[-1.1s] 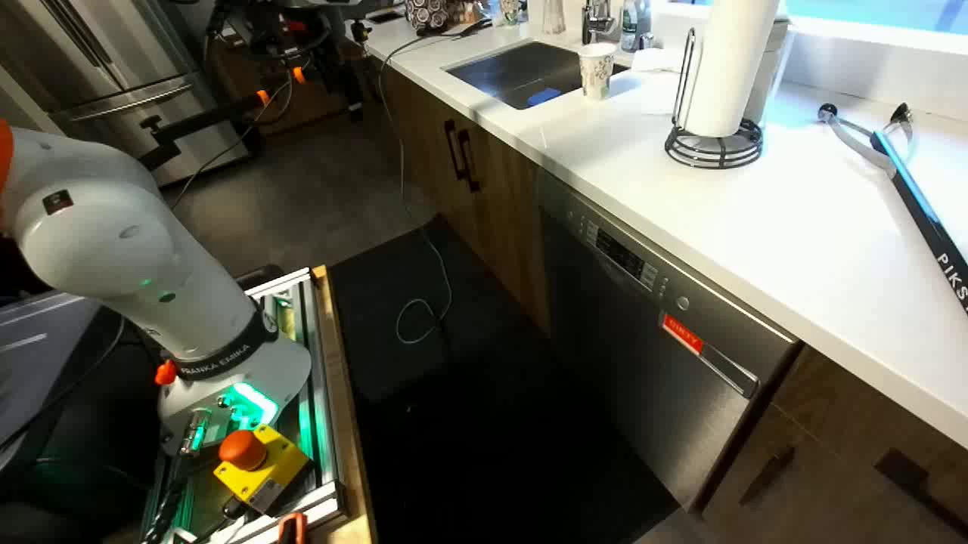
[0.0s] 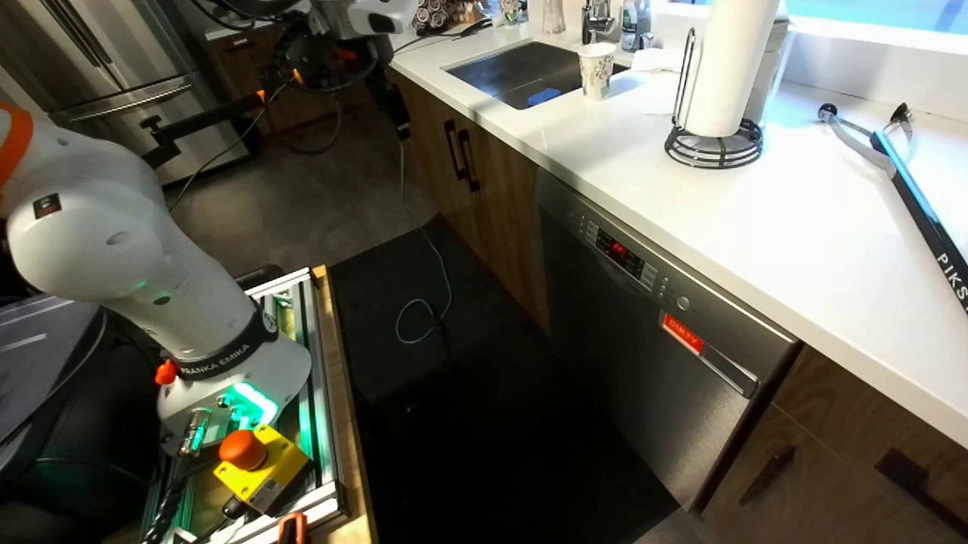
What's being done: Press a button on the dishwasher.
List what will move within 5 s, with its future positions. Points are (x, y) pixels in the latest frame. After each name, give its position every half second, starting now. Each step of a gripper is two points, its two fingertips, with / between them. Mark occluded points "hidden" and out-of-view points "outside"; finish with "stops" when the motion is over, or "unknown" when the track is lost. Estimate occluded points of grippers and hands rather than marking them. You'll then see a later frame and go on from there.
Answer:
gripper: (405, 137)/(386, 111) (473, 175)/(455, 150) (514, 197)/(499, 180) (539, 203)/(535, 199) (552, 210)/(552, 209) (557, 217)/(556, 217) (562, 215)/(562, 215) stops

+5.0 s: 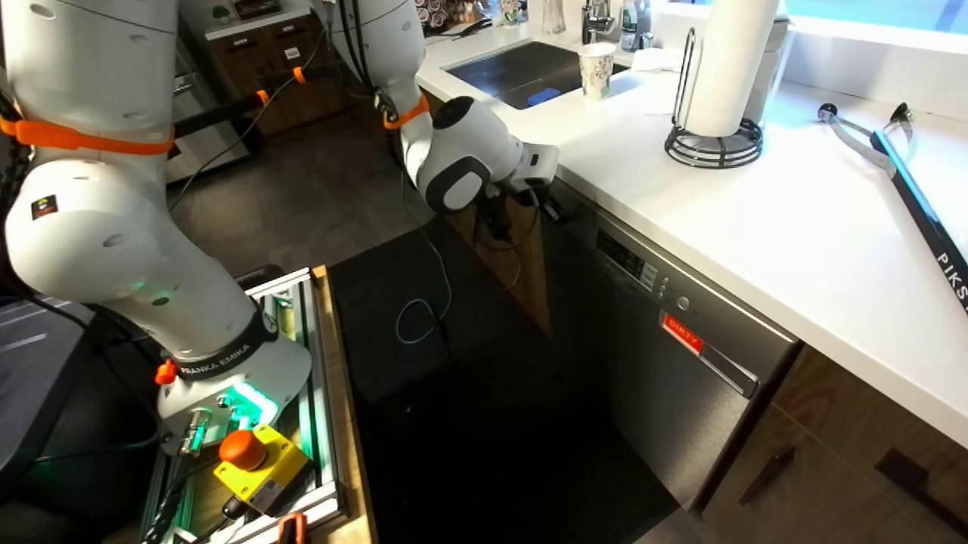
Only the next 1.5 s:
gripper: (565, 220)/(565, 220) (549, 238)/(549, 238) (515, 198)/(508, 185) (500, 88)/(491, 61)

